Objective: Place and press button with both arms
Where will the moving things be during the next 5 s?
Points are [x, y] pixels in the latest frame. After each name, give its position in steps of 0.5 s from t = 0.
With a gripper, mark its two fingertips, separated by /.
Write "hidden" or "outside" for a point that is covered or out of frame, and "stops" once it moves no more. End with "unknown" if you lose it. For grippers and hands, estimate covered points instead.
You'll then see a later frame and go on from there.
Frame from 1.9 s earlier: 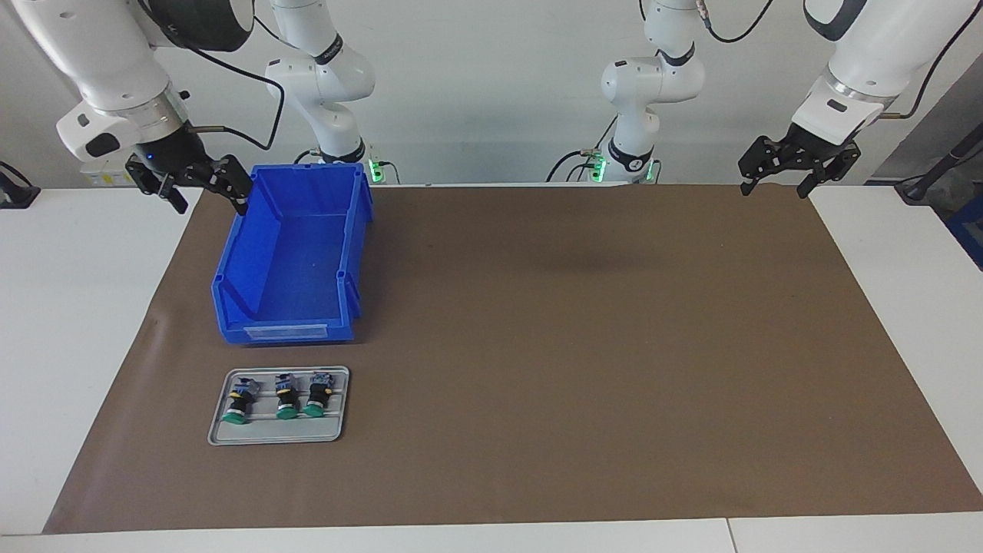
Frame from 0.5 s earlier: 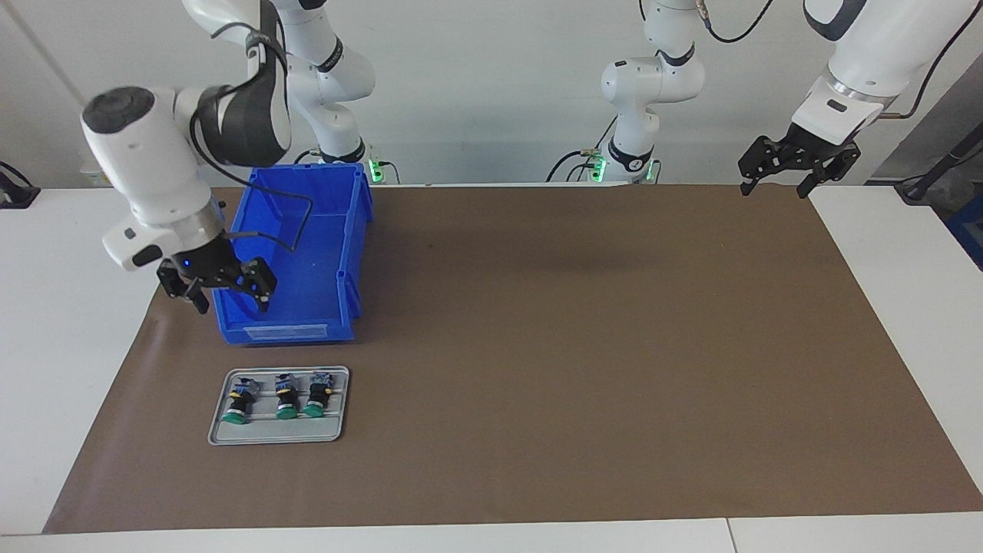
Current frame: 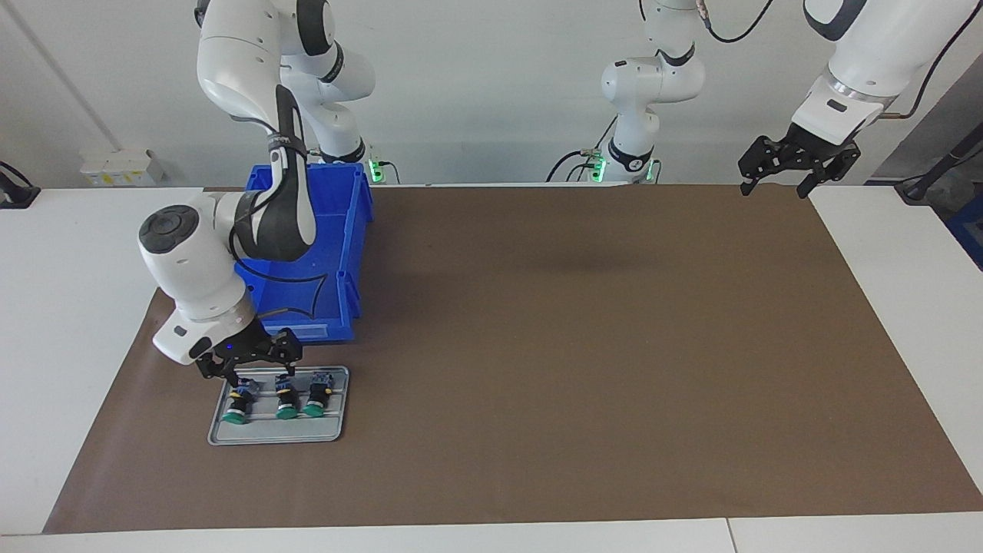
green-capped push button: [286, 396] [286, 396] [284, 396] [283, 396] [279, 391] [352, 364] [457, 331] [517, 311] [528, 305] stops
robot's right gripper: [239, 384]/[291, 373] [253, 400]/[302, 388] [260, 403]/[302, 392] [275, 401]/[291, 396] [266, 393]/[284, 390] [346, 358]/[363, 362] [463, 325]/[474, 335] [525, 312]/[528, 323] [528, 301]/[529, 312] [523, 294]/[528, 318] [489, 276]/[506, 306]

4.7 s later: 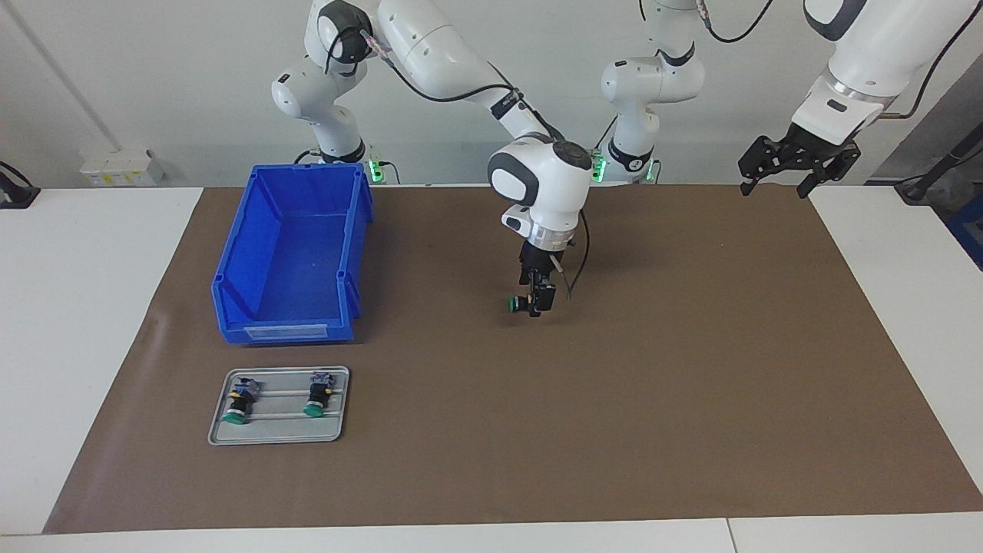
robot's left gripper: [745, 192]/[798, 194] [745, 192]/[798, 194] [744, 196]/[798, 201] [699, 206]/[752, 226] [644, 207]/[678, 240] [585, 229]/[607, 263] [546, 252]/[562, 286] [528, 275]/[543, 309] [510, 284]/[525, 317] stops
robot's right gripper: [523, 287]/[533, 316] [460, 271]/[482, 302] [343, 265]/[381, 290] [213, 236]/[264, 249] [182, 196]/[235, 205] [202, 199]/[257, 204] stops

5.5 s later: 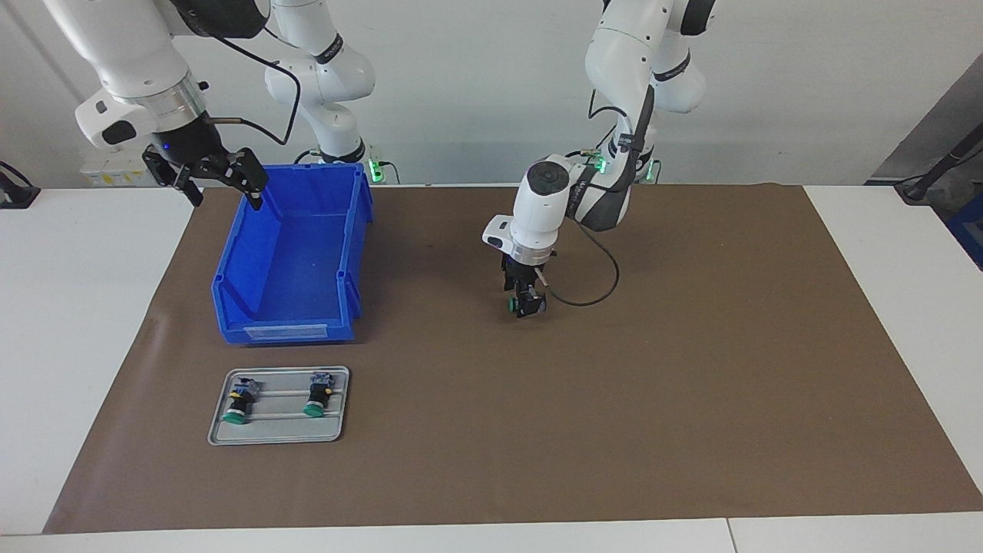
green-capped push button: [527, 304] [525, 303] [530, 300] [538, 300] [559, 309] [563, 304] [562, 295] [564, 288] stops
robot's left gripper: [507, 290]/[520, 314] [510, 297]/[517, 312] [511, 298]/[519, 311] [520, 297]/[532, 310] [546, 309]/[559, 323] [550, 298]/[562, 312] [552, 287]/[563, 301] [554, 279]/[564, 293] [552, 274]/[562, 289] [552, 266]/[567, 289] [562, 263]/[582, 293]

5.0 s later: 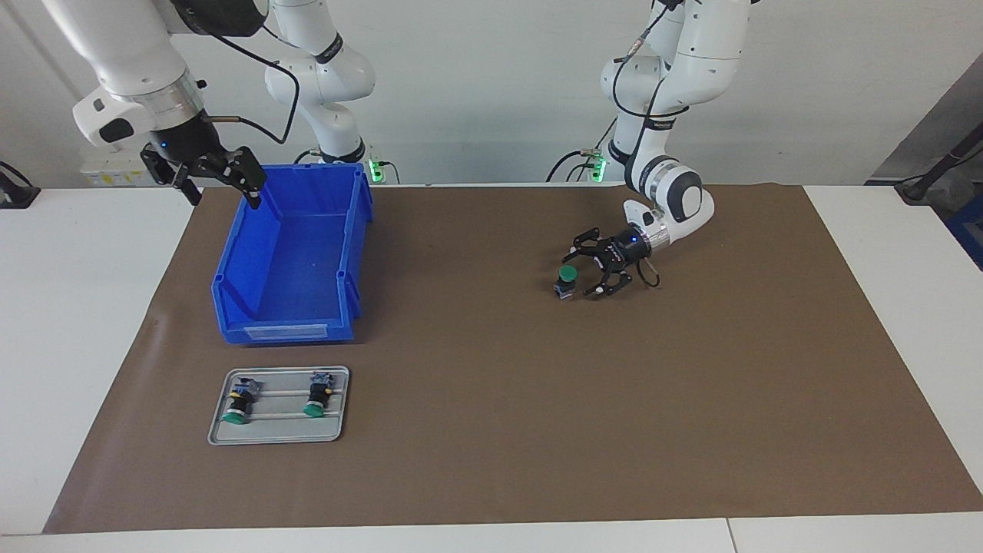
robot's left gripper: [564, 263]/[584, 293] [590, 266]/[609, 297] [633, 270]/[651, 304] [647, 254]/[668, 284] [611, 257]/[631, 274] [585, 269]/[585, 270] [568, 269]/[568, 269] [567, 272]/[567, 272] [587, 275]/[595, 279] [639, 266]/[682, 279] [720, 241]/[771, 249]
robot's right gripper: [200, 202]/[255, 206] [200, 202]/[255, 206] [200, 202]/[255, 206] [199, 202]/[256, 205] [199, 202]/[255, 205] [198, 202]/[255, 205] [198, 202]/[254, 205] [198, 202]/[254, 205] [198, 202]/[254, 205] [205, 206]/[261, 208] [334, 216]/[389, 215]

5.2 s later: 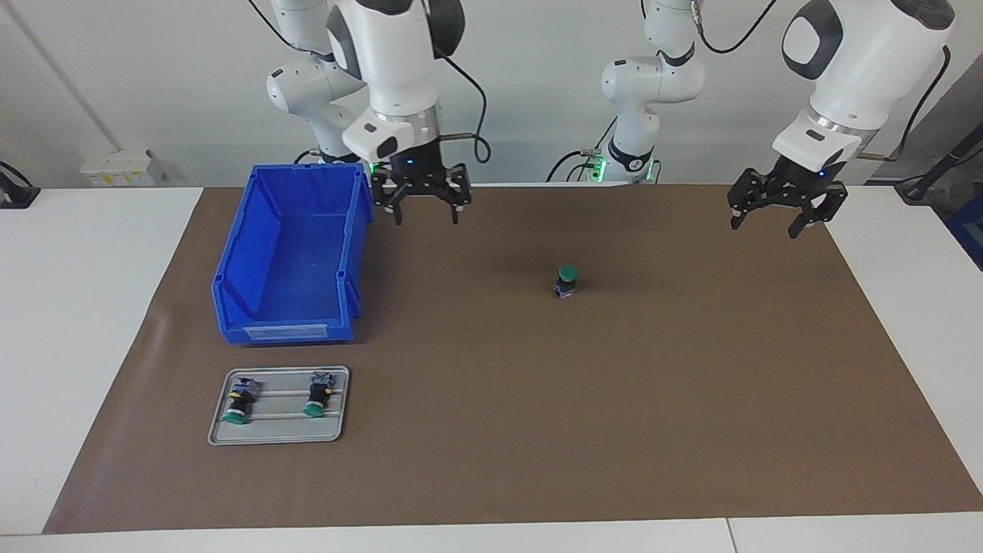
green-capped push button: [565, 283] [565, 283] [565, 283] [565, 283] [565, 283] [555, 280] [495, 268] [352, 260] [296, 270] [282, 280] [287, 283]
robot's left gripper: [734, 227]/[787, 234] [741, 209]/[795, 217] [733, 208]/[785, 214] [739, 215]/[792, 219] stops
robot's right gripper: [399, 223]/[451, 222] [524, 243]/[569, 242] [545, 269]/[585, 267] [546, 279]/[585, 276] [551, 283]/[578, 281] [554, 287]/[570, 285] [484, 269]/[503, 269] [331, 261]/[353, 261] [271, 278]/[291, 277] [274, 285]/[293, 284] [281, 286]/[298, 285]

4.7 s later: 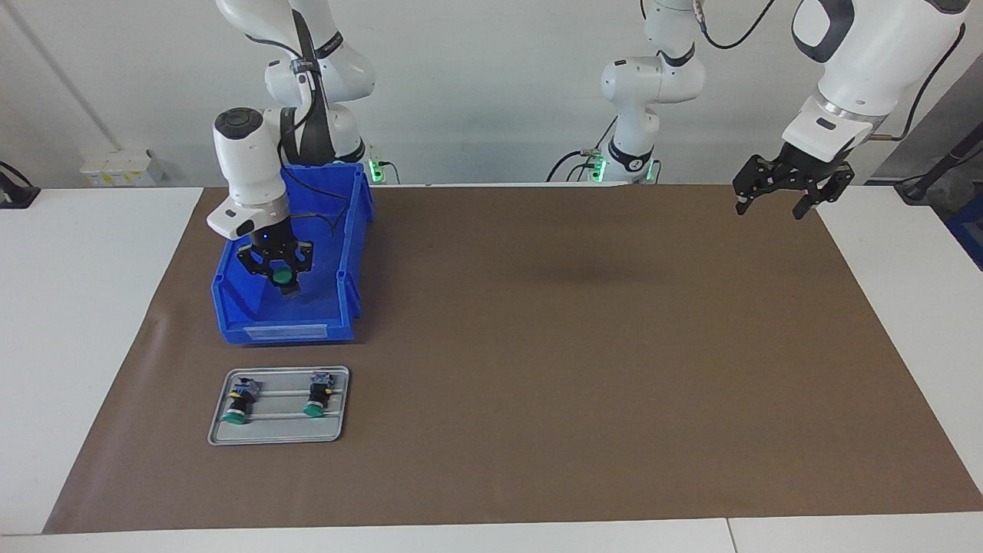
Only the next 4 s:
robot's right gripper: [277, 285]/[295, 284] [281, 286]/[299, 285] [282, 286]/[299, 285] [261, 282]/[306, 279] [237, 249]/[288, 249] [192, 200]/[245, 203] [189, 202]/[243, 205] [198, 203]/[253, 206] [203, 201]/[259, 204]

